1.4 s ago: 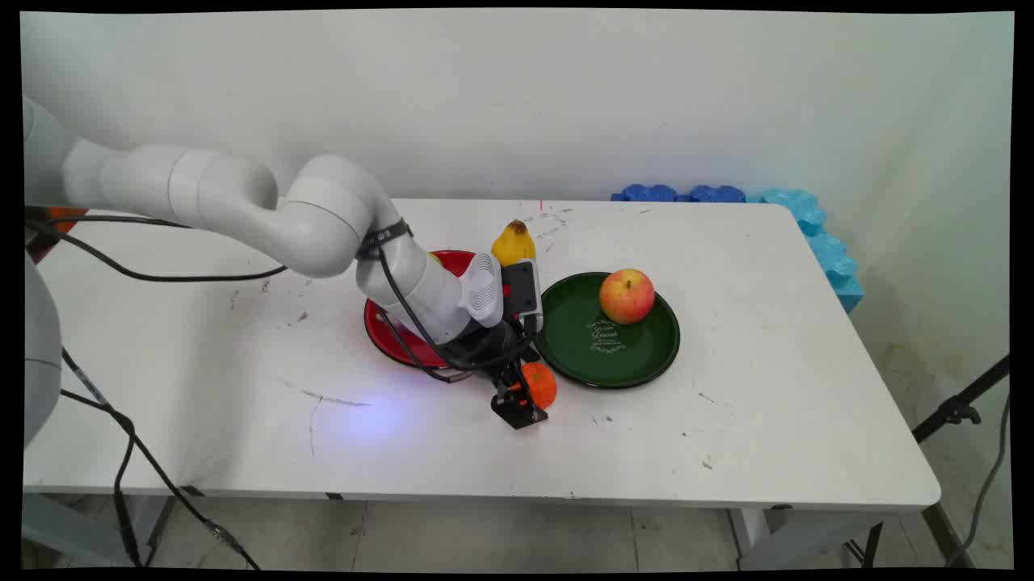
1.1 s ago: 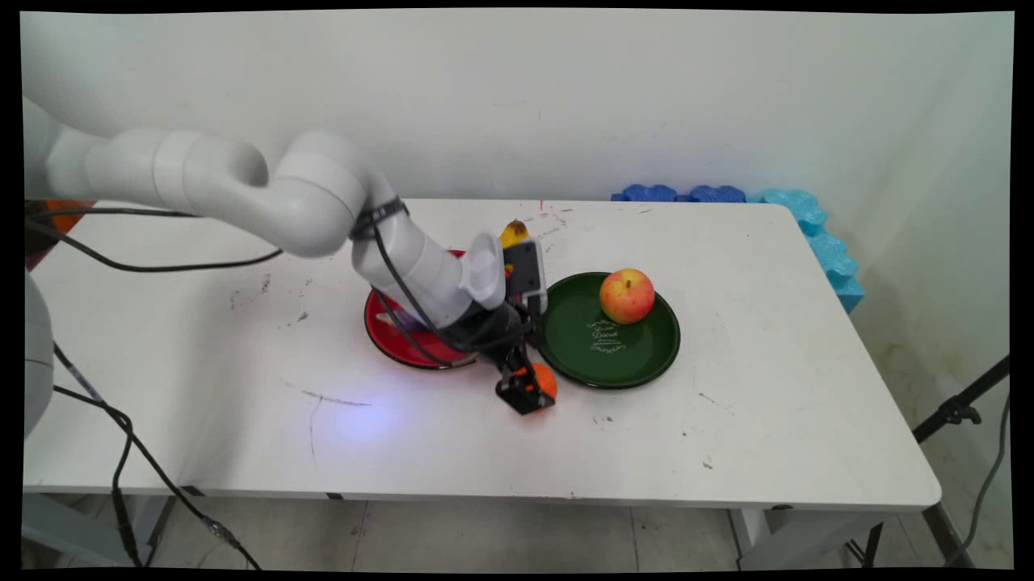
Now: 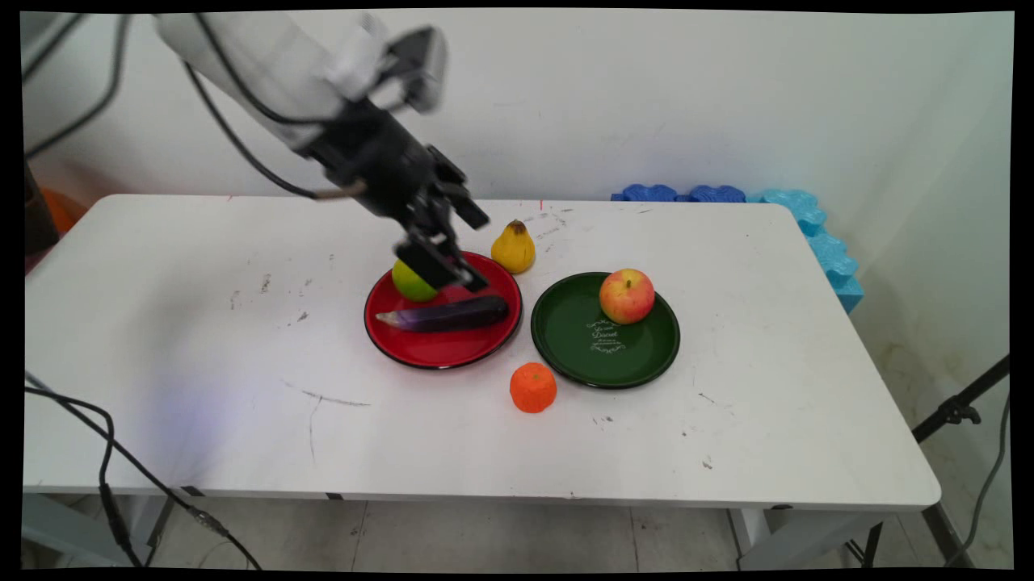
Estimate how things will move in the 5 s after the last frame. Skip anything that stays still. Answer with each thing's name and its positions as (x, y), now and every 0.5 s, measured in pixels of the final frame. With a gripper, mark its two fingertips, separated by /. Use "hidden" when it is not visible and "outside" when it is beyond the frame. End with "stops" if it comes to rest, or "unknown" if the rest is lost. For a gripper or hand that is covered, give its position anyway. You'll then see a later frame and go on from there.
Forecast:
purple eggplant: (448, 315) (448, 315) (448, 315) (448, 315) (448, 315) (450, 312) (459, 300) (469, 287) (482, 295) (502, 358) (520, 417)
black robot gripper: (478, 286)/(481, 223) (416, 246)/(423, 187) (389, 235)/(392, 180) (406, 264)/(407, 218) (428, 300)/(430, 264) (449, 325)/(451, 298) (465, 312)/(466, 286) (481, 299)/(481, 275) (497, 306)/(497, 283) (515, 371)/(515, 347) (530, 432)/(530, 406)

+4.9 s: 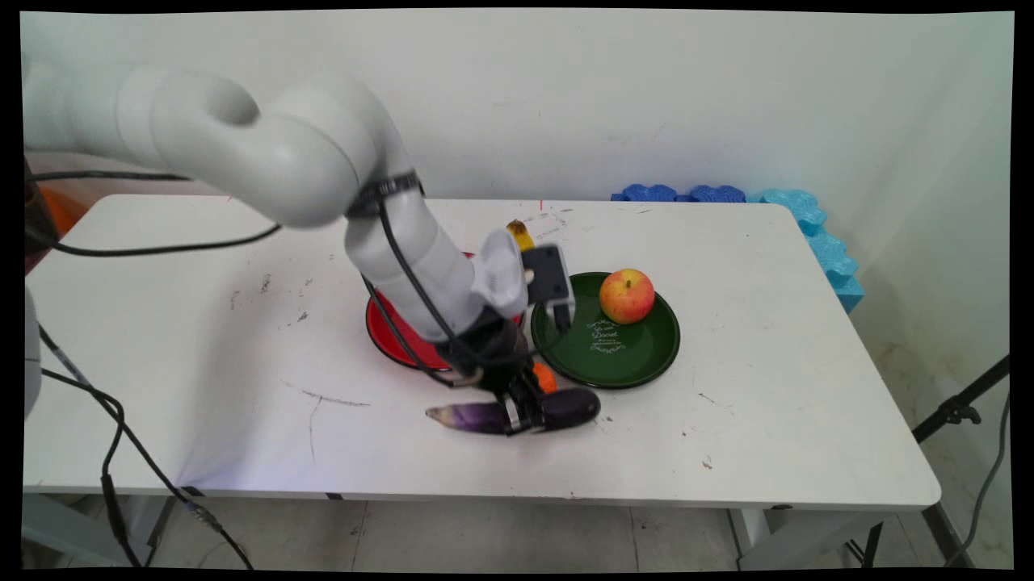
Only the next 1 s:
purple eggplant: (519, 413) (526, 443) (535, 454)
black robot gripper: (530, 428)/(530, 402) (534, 461)/(534, 432) (546, 478)/(545, 428)

